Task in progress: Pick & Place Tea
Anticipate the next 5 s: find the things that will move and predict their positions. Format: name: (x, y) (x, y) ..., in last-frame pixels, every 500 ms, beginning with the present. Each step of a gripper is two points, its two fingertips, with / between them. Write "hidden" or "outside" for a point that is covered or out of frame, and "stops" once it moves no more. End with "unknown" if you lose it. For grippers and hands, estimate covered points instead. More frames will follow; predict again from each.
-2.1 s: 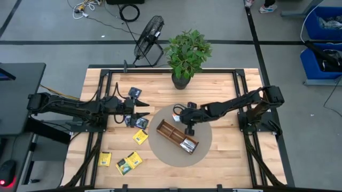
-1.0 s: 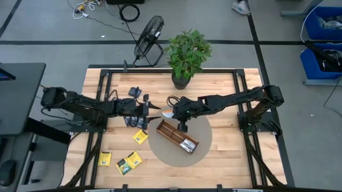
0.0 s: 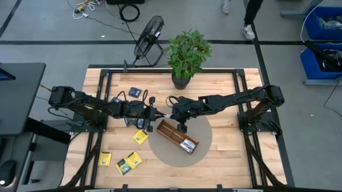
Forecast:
white and orange tea packet: (168, 116) (169, 115) (170, 114) (172, 112) (184, 118) (188, 124) (189, 130) (190, 137) (189, 138) (188, 139) (187, 141)
robot's left gripper: (166, 115)/(166, 115) (168, 116)/(168, 116) (168, 115)/(168, 115) (168, 114)/(168, 115) (162, 109)/(162, 113) (151, 109)/(151, 113) stops
robot's right gripper: (171, 118)/(171, 117) (173, 117)/(174, 108) (171, 119)/(171, 111) (172, 115)/(172, 114) (184, 115)/(184, 115) (193, 126)/(193, 126) (193, 136)/(193, 136) (192, 138)/(192, 138) (189, 141)/(189, 141) stops

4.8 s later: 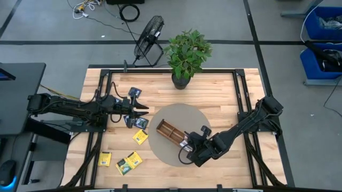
robot's left gripper: (149, 108)/(149, 112) (149, 109)/(149, 113) (149, 109)/(149, 113) (149, 109)/(149, 113) (149, 111)/(149, 115) (146, 115)/(146, 118) (141, 114)/(141, 117) (141, 116)/(142, 122) (141, 115)/(141, 122) (140, 117)/(140, 120) (143, 115)/(143, 116)
robot's right gripper: (190, 141)/(190, 141) (191, 141)/(191, 141) (190, 143)/(191, 142) (190, 142)/(193, 136) (188, 136)/(192, 128) (187, 131)/(192, 123) (186, 128)/(191, 120) (185, 126)/(191, 119) stops

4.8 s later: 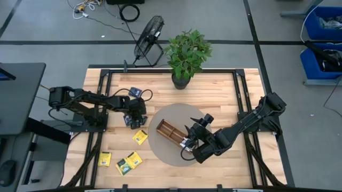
dark tea packet: (141, 120) (143, 112) (150, 107) (155, 105) (156, 106) (157, 106) (157, 106) (162, 109) (173, 116) (176, 123) (176, 129)
robot's left gripper: (141, 118)/(141, 119) (142, 110)/(142, 110) (151, 102)/(151, 102) (155, 103)/(155, 103) (155, 103)/(155, 103) (156, 103)/(156, 103) (156, 104)/(156, 104) (155, 102)/(157, 107) (156, 110)/(157, 119) (152, 116)/(152, 124) (143, 117)/(142, 125)
robot's right gripper: (185, 125)/(190, 118) (184, 124)/(190, 117) (178, 122)/(183, 115) (165, 119)/(170, 112) (159, 111)/(164, 104) (158, 108)/(163, 102) (160, 107)/(160, 107) (166, 108)/(166, 108) (179, 115)/(179, 115) (182, 123)/(182, 123) (179, 132)/(179, 132)

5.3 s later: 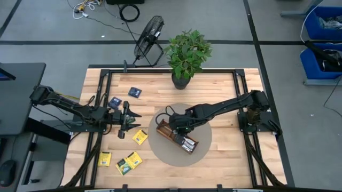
robot's left gripper: (142, 117)/(141, 125) (142, 117)/(141, 125) (142, 117)/(141, 125) (142, 117)/(141, 125) (142, 117)/(142, 124) (140, 115)/(141, 122) (139, 114)/(140, 119) (139, 114)/(139, 119) (130, 118)/(131, 123) (127, 118)/(129, 123) (127, 122)/(129, 126)
robot's right gripper: (179, 132)/(179, 132) (180, 131)/(180, 131) (180, 130)/(180, 130) (181, 131)/(182, 129) (179, 127)/(182, 121) (179, 115)/(183, 108) (180, 119)/(183, 114) (188, 127)/(188, 126) (198, 125)/(198, 124) stops

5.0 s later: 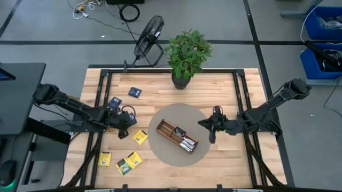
dark tea packet: (130, 119) (131, 121) (132, 121) hidden hidden hidden hidden hidden (149, 124) stops
robot's left gripper: (127, 122)/(129, 126) (133, 123)/(134, 128) (131, 124)/(131, 129) (130, 125)/(130, 128) (131, 128)/(131, 128) (134, 127)/(134, 127) (138, 127)/(138, 127) (144, 125)/(144, 125) (145, 124)/(145, 124) stops
robot's right gripper: (198, 123)/(198, 122) (196, 124)/(197, 120) (194, 127)/(196, 121) (193, 127)/(195, 121) (193, 127)/(195, 121) (193, 126)/(194, 120) (190, 125)/(191, 118) (182, 125)/(182, 118) (163, 128)/(164, 121) (155, 130)/(155, 123) (154, 129)/(154, 123)

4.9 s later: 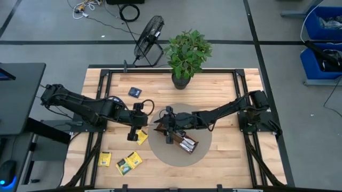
dark tea packet: (151, 124) (151, 125) (154, 124) (164, 124) (176, 127) (178, 130) (178, 132) (177, 136) stops
robot's left gripper: (147, 125)/(147, 125) (148, 125)/(148, 125) (150, 124)/(149, 126) (151, 122)/(151, 125) (148, 117)/(148, 120) (149, 119)/(149, 122) (150, 116)/(150, 120) (150, 117)/(150, 121) (150, 117)/(150, 121) (146, 104)/(147, 107) (140, 93)/(142, 95)
robot's right gripper: (154, 129)/(154, 122) (154, 126)/(155, 125) (157, 124)/(157, 124) (168, 124)/(168, 124) (180, 128)/(180, 128) (180, 132)/(180, 132) (180, 134)/(180, 134) (181, 134)/(182, 133) (180, 132)/(183, 129) (181, 129)/(184, 125) (180, 128)/(184, 124)

